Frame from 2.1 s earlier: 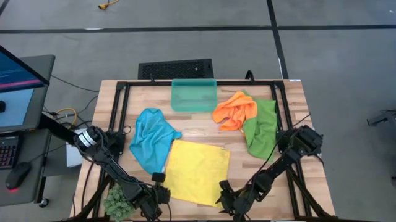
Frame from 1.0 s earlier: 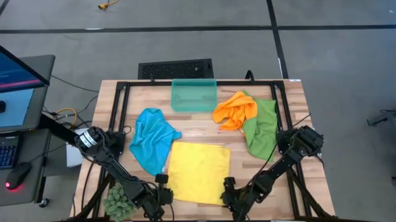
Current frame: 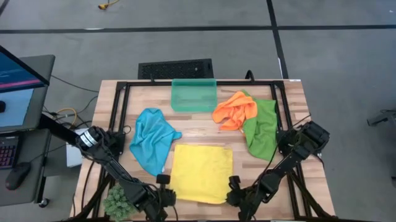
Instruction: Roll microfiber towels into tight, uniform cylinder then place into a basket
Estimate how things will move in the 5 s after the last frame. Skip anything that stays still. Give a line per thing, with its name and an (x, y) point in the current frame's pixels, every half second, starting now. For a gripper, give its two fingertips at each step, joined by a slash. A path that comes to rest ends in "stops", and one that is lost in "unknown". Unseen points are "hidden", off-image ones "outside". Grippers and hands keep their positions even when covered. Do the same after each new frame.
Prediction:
yellow microfiber towel: (202, 173) (203, 174) (204, 175) (205, 172) (205, 172) (205, 172) (205, 172) (205, 171) (206, 169) (207, 162) (208, 156)
robot's left gripper: (172, 198)/(172, 198) (172, 202)/(172, 202) (176, 175)/(176, 176) (178, 158)/(178, 159) (179, 160)/(179, 160) (182, 161)/(183, 164) (187, 172)/(187, 176) (188, 172)/(188, 176) (184, 166)/(185, 170) (188, 147)/(188, 150) (197, 150)/(197, 154)
robot's right gripper: (226, 202)/(226, 202) (226, 211)/(226, 211) (227, 185)/(227, 184) (228, 174)/(228, 174) (226, 170)/(227, 170) (226, 170)/(226, 169) (225, 169)/(226, 165) (228, 171)/(232, 162) (231, 170)/(234, 164) stops

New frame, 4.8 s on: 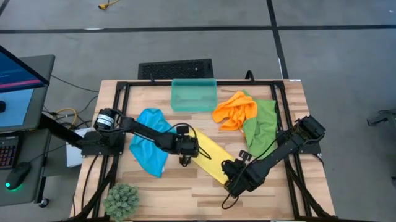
yellow microfiber towel: (208, 156) (209, 156) (208, 156) (203, 159) (196, 162) (192, 163) (190, 164) (190, 164) (190, 165) (193, 165) (202, 168)
robot's left gripper: (191, 142)/(192, 146) (211, 167)/(211, 172) (213, 168)/(214, 172) (201, 175)/(200, 179) (184, 177)/(181, 180) (184, 162)/(183, 165) (175, 143)/(174, 146) (185, 148)/(185, 152) (188, 148)/(189, 152) (194, 151)/(194, 154) (204, 154)/(204, 158)
robot's right gripper: (230, 171)/(232, 166) (235, 172)/(237, 167) (235, 172)/(238, 167) (235, 171)/(238, 166) (233, 169)/(236, 165) (230, 165)/(233, 160) (231, 166)/(233, 162) (229, 165)/(232, 161) (228, 162)/(230, 158) (227, 162)/(230, 157) (226, 157)/(228, 153)

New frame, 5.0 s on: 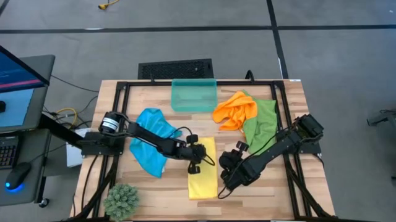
robot's left gripper: (204, 154)/(204, 158) (198, 161)/(197, 165) (188, 180)/(188, 184) (190, 188)/(188, 195) (191, 193)/(188, 199) (192, 192)/(189, 199) (192, 191)/(190, 198) (192, 193)/(191, 195) (193, 195)/(193, 195) (190, 197)/(190, 197) (191, 178)/(191, 178)
robot's right gripper: (226, 157)/(228, 153) (229, 162)/(231, 158) (225, 179)/(225, 174) (219, 194)/(217, 187) (218, 202)/(214, 191) (217, 201)/(213, 192) (216, 197)/(213, 190) (215, 193)/(214, 191) (215, 196)/(215, 196) (216, 202)/(216, 202) (216, 185)/(216, 185)

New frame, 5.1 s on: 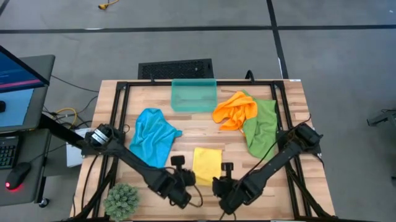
yellow microfiber towel: (207, 167) (208, 161) (208, 156) (207, 154) (206, 155) (205, 154) (204, 153) (205, 154) (200, 163) (198, 165) (196, 166)
robot's left gripper: (190, 173)/(190, 173) (192, 158)/(192, 158) (192, 151)/(192, 151) (187, 149)/(188, 152) (186, 157)/(187, 162) (199, 164)/(199, 167) (199, 159)/(199, 163) (196, 161)/(196, 165) (189, 171)/(189, 174) (186, 180)/(185, 183) (184, 187)/(183, 193)
robot's right gripper: (216, 181)/(216, 181) (218, 164)/(218, 164) (218, 157)/(218, 157) (216, 153)/(216, 152) (213, 153)/(213, 153) (211, 148)/(211, 147) (211, 147)/(211, 145) (212, 143)/(214, 137) (223, 162)/(224, 156) (219, 184)/(219, 178) (215, 180)/(214, 173)

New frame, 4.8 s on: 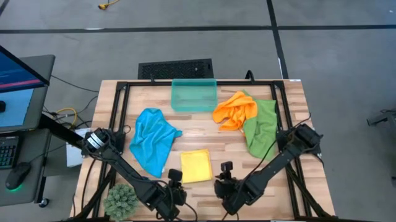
yellow microfiber towel: (196, 166) (196, 166) (196, 166) (196, 166) (196, 166) (196, 167) (195, 170) (195, 174) (196, 178) (196, 180) (196, 184)
robot's left gripper: (184, 188)/(183, 192) (185, 182)/(184, 190) (186, 178)/(186, 186) (186, 175)/(185, 183) (186, 175)/(185, 183) (185, 178)/(185, 183) (184, 182)/(184, 183) (183, 188)/(183, 188) (182, 191)/(182, 191) (182, 189)/(182, 189) (179, 196)/(179, 196)
robot's right gripper: (216, 182)/(215, 176) (211, 185)/(209, 176) (209, 183)/(206, 175) (208, 182)/(206, 174) (209, 183)/(206, 173) (208, 181)/(207, 174) (207, 180)/(207, 180) (207, 188)/(207, 188) (209, 196)/(209, 195) (209, 196)/(209, 196) (210, 207)/(210, 207)

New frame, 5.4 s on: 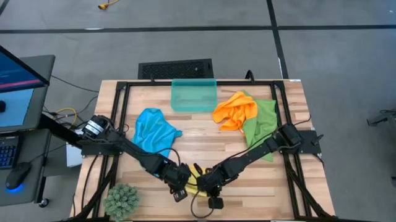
yellow microfiber towel: (196, 181) (197, 176) (197, 176) (197, 176) (197, 176) (197, 176) (197, 176) (197, 177) (197, 180) (197, 189) (198, 187)
robot's left gripper: (181, 189)/(181, 189) (181, 186)/(181, 186) (177, 180)/(178, 183) (176, 189)/(176, 193) (186, 188)/(186, 191) (186, 187)/(185, 189) (186, 187)/(185, 190) (187, 184)/(185, 192) (187, 186)/(186, 188) (184, 199)/(184, 200) (186, 187)/(186, 188)
robot's right gripper: (211, 200)/(211, 200) (209, 192)/(209, 192) (210, 190)/(210, 189) (208, 189)/(208, 189) (207, 189)/(207, 189) (207, 190)/(207, 190) (207, 190)/(207, 190) (207, 190)/(207, 190) (208, 192)/(208, 191) (211, 209)/(211, 208) (211, 208)/(211, 208)

